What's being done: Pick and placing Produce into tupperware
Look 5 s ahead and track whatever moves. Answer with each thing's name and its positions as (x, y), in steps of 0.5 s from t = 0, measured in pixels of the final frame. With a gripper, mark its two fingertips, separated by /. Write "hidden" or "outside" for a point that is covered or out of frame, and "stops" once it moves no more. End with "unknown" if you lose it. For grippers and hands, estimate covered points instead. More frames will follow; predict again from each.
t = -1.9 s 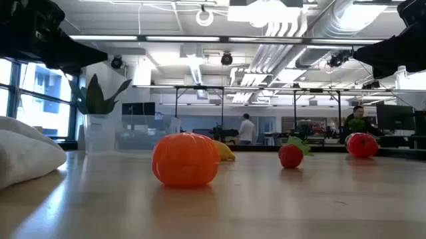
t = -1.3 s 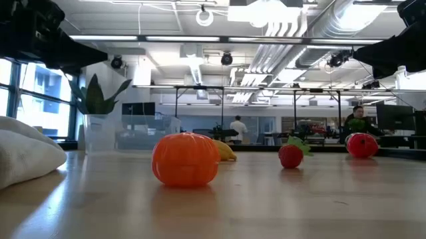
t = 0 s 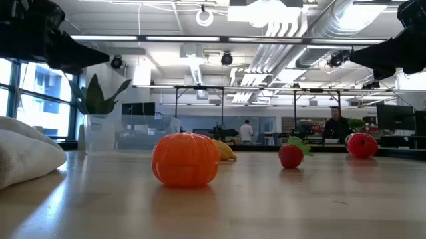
clear plastic tupperware: (132, 134) (132, 134) (132, 134) (132, 134) (132, 134) (132, 134) (136, 135) (150, 135) (180, 136) (205, 136) (207, 136)
yellow toy bananas: (212, 151) (212, 151) (212, 151) (212, 151) (212, 151) (212, 151) (212, 151) (212, 151) (218, 150) (227, 150) (229, 150)
robot's left gripper: (108, 62)/(108, 62) (104, 20)/(104, 20) (102, 14)/(102, 14) outside (127, 29)/(127, 29) (154, 102)/(154, 102) (166, 135)/(166, 135) (188, 134)/(188, 134) (228, 127)/(228, 127) (242, 126)/(242, 126) (199, 139)/(199, 139)
robot's right gripper: (352, 57)/(350, 59) (352, 18)/(349, 22) (354, 1)/(351, 6) (348, 12)/(347, 17) (345, 16)/(344, 20) (345, 16)/(344, 21) (344, 19)/(343, 23) (344, 21)/(343, 25) stops

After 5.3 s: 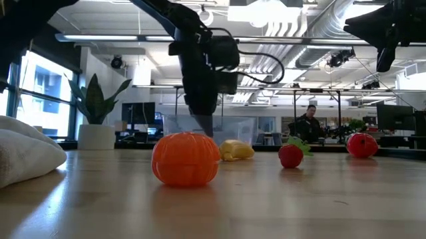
clear plastic tupperware: (209, 136) (212, 136) (216, 136) (219, 136) stops
yellow toy bananas: (230, 150) (234, 150) (240, 151) stops
robot's left gripper: (209, 137)/(209, 137) (232, 131)/(232, 131) (238, 127)/(238, 127) (237, 130)/(237, 130) (229, 133)/(229, 133) (220, 136)/(220, 136) (217, 136)/(217, 136) (220, 133)/(220, 133) (233, 66)/(233, 66) outside (123, 22)/(123, 22)

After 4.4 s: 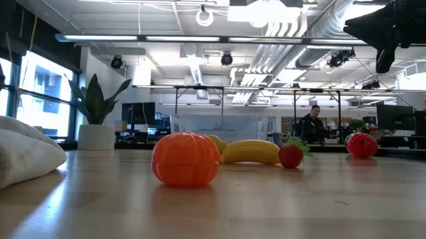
robot's left gripper: outside (134, 13)/(134, 13) (102, 26)/(102, 26) stops
robot's right gripper: (343, 24)/(342, 28) (344, 23)/(343, 27) (344, 22)/(343, 27) (344, 23)/(343, 27) (349, 4)/(347, 9) outside outside outside/(420, 9) outside outside outside

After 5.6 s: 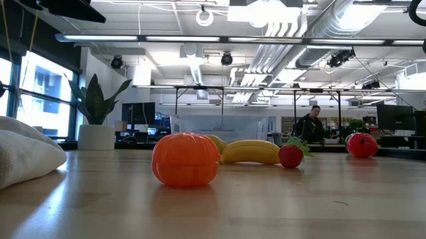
green toy produce: hidden hidden hidden hidden hidden hidden hidden hidden hidden (205, 70) (210, 112)
robot's right gripper: outside outside outside outside outside outside outside outside/(358, 4) outside (196, 74)/(204, 80) (204, 118)/(212, 121)

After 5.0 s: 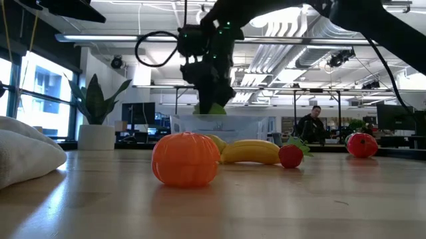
green toy produce: (210, 112) (211, 118) (211, 126) (210, 132) (209, 136) (208, 137) (207, 138) hidden hidden hidden hidden
robot's right gripper: (204, 118)/(212, 121) (205, 124)/(213, 127) (201, 134)/(209, 137) (200, 137)/(208, 140) (199, 141)/(206, 143) (197, 142)/(204, 145) (196, 145)/(204, 148) (193, 149)/(203, 152) (193, 148)/(204, 151) (199, 128)/(209, 132) (225, 93)/(235, 99)

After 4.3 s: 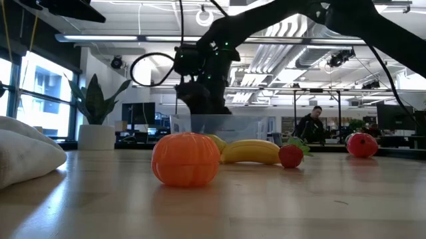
robot's right gripper: (195, 137)/(205, 141) (208, 108)/(218, 114) (240, 79)/(249, 82) (249, 66)/(256, 69) (279, 85)/(288, 93) (275, 120)/(283, 128) (263, 141)/(270, 145) (258, 158)/(265, 158) (252, 158)/(260, 157) (256, 170)/(263, 170) (254, 168)/(261, 167)

